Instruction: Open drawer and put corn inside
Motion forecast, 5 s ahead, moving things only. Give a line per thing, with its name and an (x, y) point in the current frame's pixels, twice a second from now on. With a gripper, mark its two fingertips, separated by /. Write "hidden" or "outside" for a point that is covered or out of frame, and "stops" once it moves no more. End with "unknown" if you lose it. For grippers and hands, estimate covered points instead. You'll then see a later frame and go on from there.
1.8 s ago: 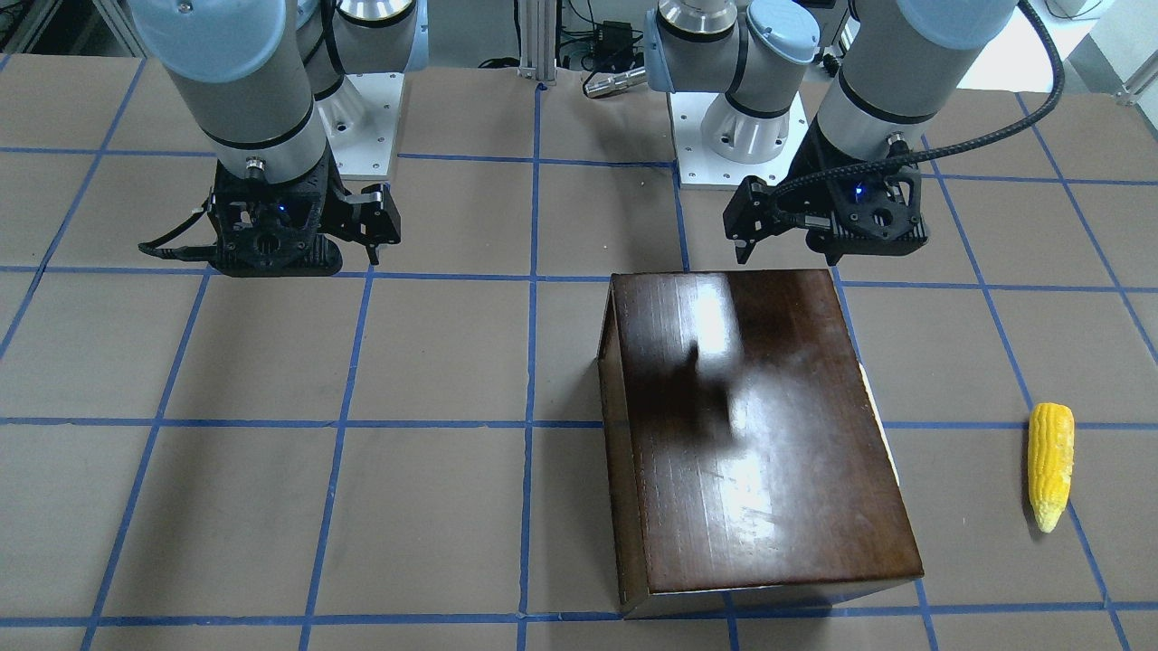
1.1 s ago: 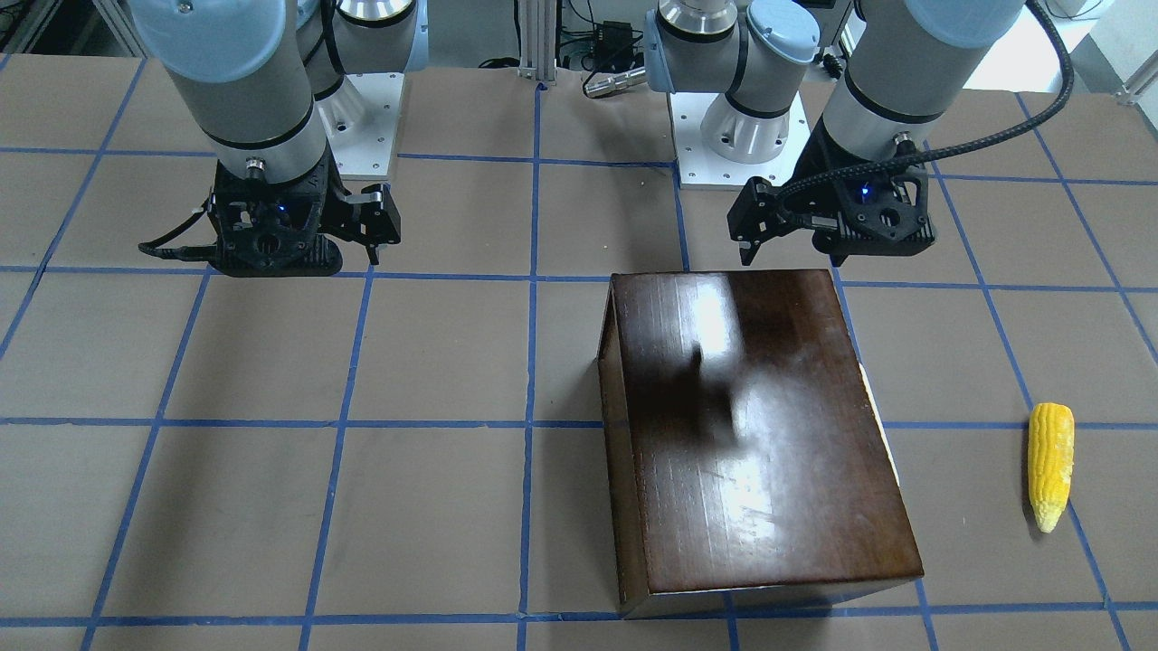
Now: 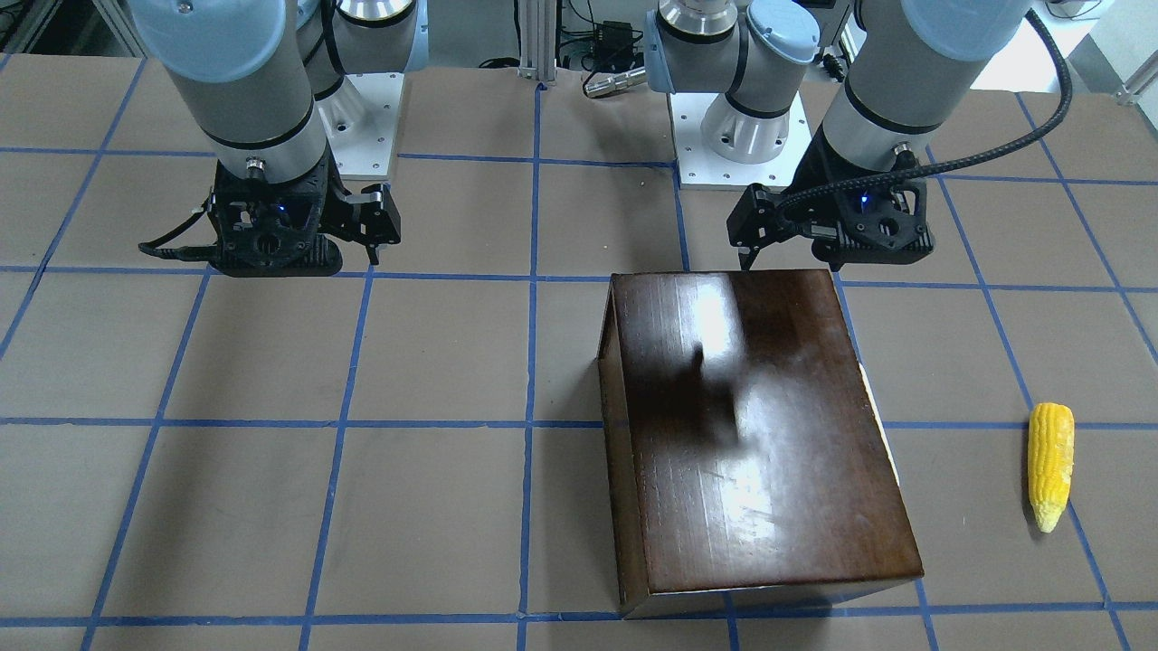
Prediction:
robot's left gripper: (825, 267)/(744, 266) (822, 269)/(742, 268) (821, 268)/(741, 266) (840, 274)/(759, 273) (912, 304)/(834, 312) (997, 324)/(919, 327) (1031, 357)/(958, 346) (1000, 394)/(938, 378) (970, 414)/(912, 397) (946, 423)/(894, 411) (928, 432)/(877, 420)

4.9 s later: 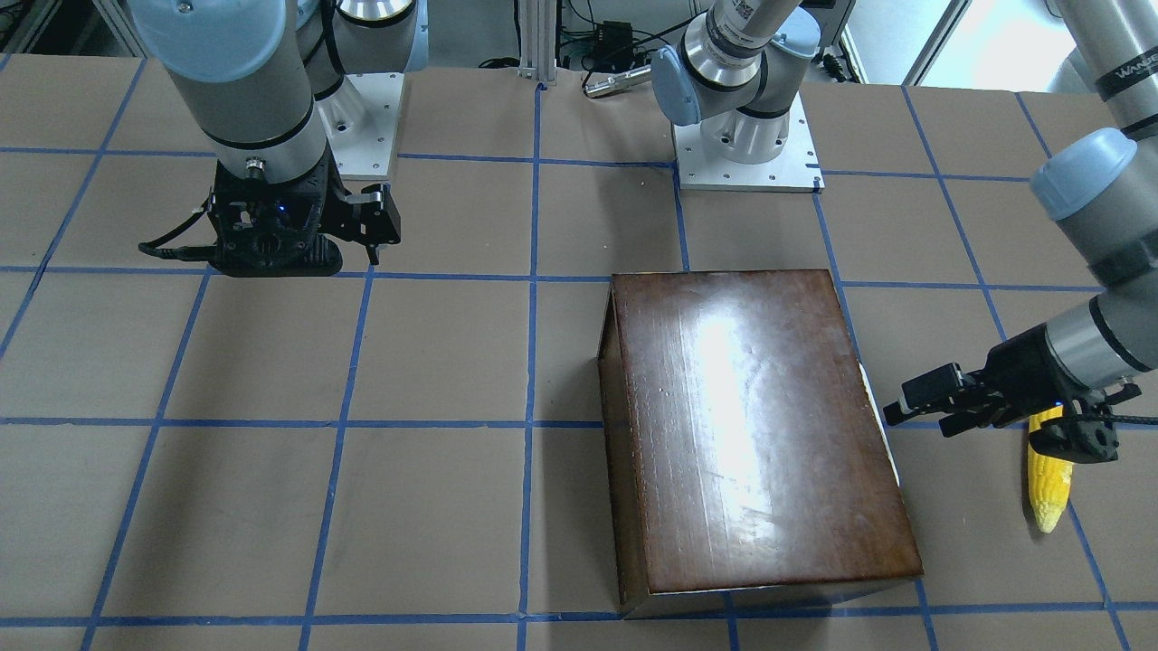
wooden drawer: (807, 432) (807, 432) (807, 432) (807, 432) (808, 432) (819, 432) (829, 432) (847, 432) (866, 432) (879, 431) (891, 430)
robot's left gripper: (936, 429)/(885, 418) (917, 437)/(866, 425) (915, 443)/(863, 431) (908, 443)/(857, 431) (907, 445)/(857, 433) (911, 447)/(862, 436) (932, 446)/(881, 435) (946, 446)/(896, 436) (974, 447)/(922, 435) (986, 449)/(933, 437) (1000, 446)/(948, 434)

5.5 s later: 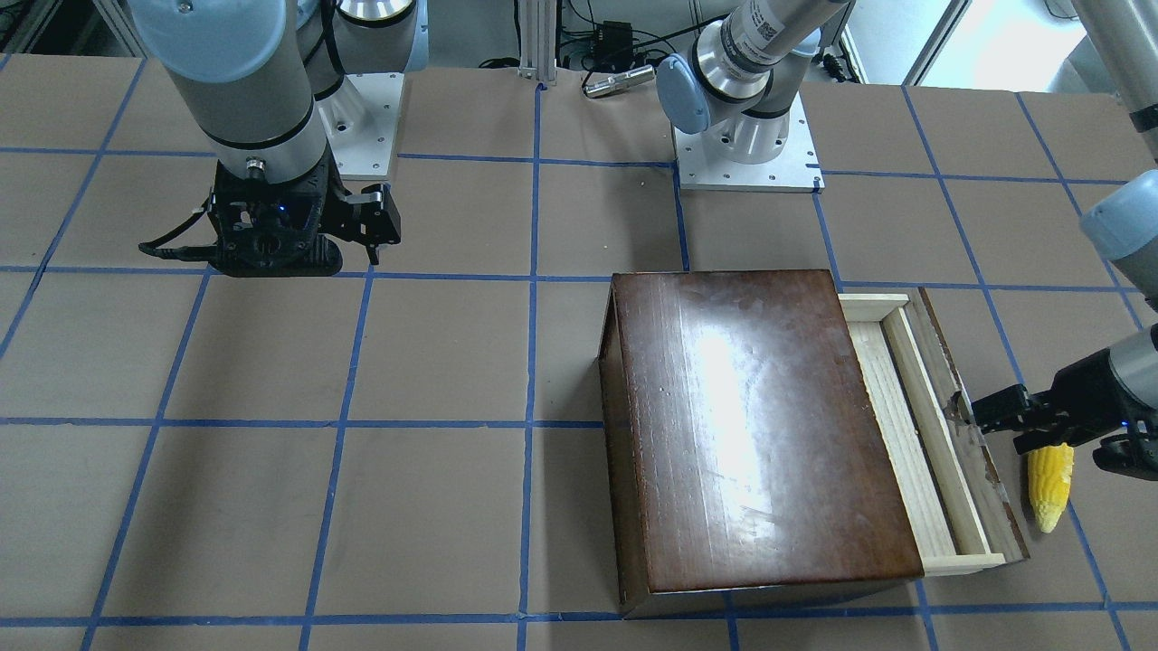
yellow corn cob: (1049, 465) (1049, 465) (1049, 465) (1049, 465) (1049, 465) (1049, 465) (1049, 465) (1058, 465) (1072, 466) (1086, 465) (1102, 448)
robot's left gripper: (1012, 447)/(958, 436) (1027, 438)/(973, 428) (1060, 425)/(1002, 415) (1104, 420)/(1038, 403) (1119, 433)/(1052, 402) (1108, 446)/(1044, 412) (1083, 450)/(1024, 414) (1075, 454)/(1019, 419) (1060, 445)/(1035, 430) (1091, 441)/(1071, 432) (1117, 419)/(1097, 412)

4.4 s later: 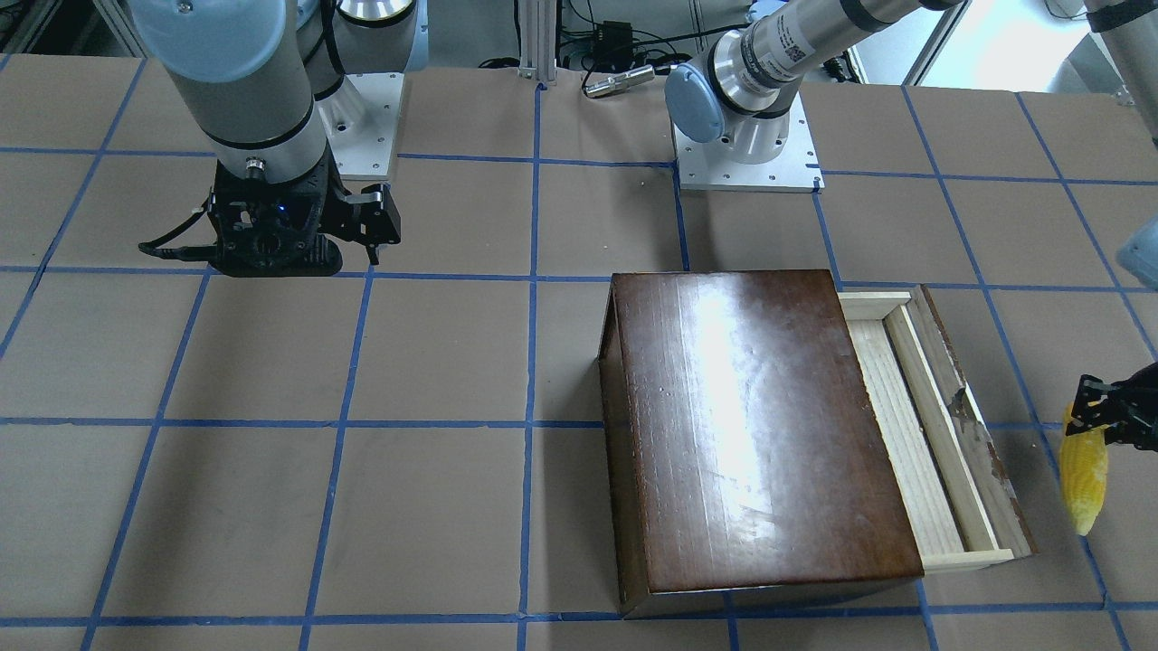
yellow corn cob: (1084, 467) (1100, 450) (1110, 434) (1024, 434) (946, 434) (925, 438) (905, 441) (897, 437) stops
robot's left gripper: (1086, 442)/(1067, 432) (1116, 422)/(1096, 415) (1101, 396)/(1081, 391) (1024, 390)/(1004, 388) (931, 395)/(913, 394) (907, 396)/(890, 393) (897, 403)/(880, 400) (904, 407)/(864, 400) (930, 403)/(866, 392) (951, 388)/(882, 378) (953, 354)/(877, 349)

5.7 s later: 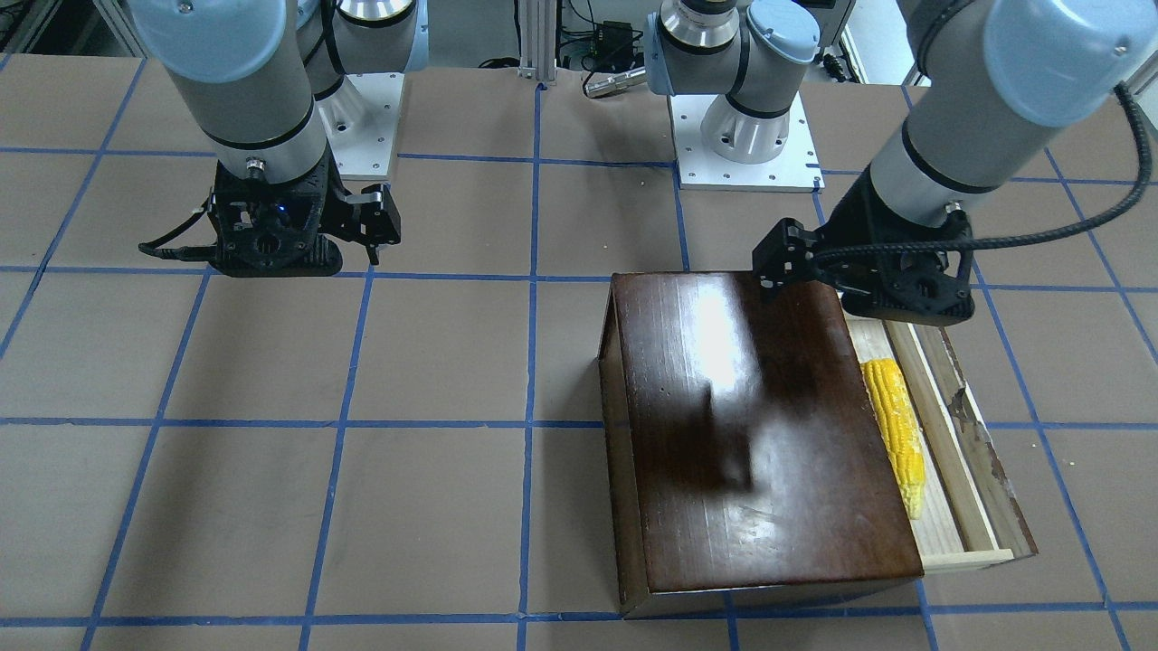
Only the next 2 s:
robot's left gripper: (849, 306)/(764, 296) (814, 273)/(733, 262) (820, 262)/(739, 255) stops

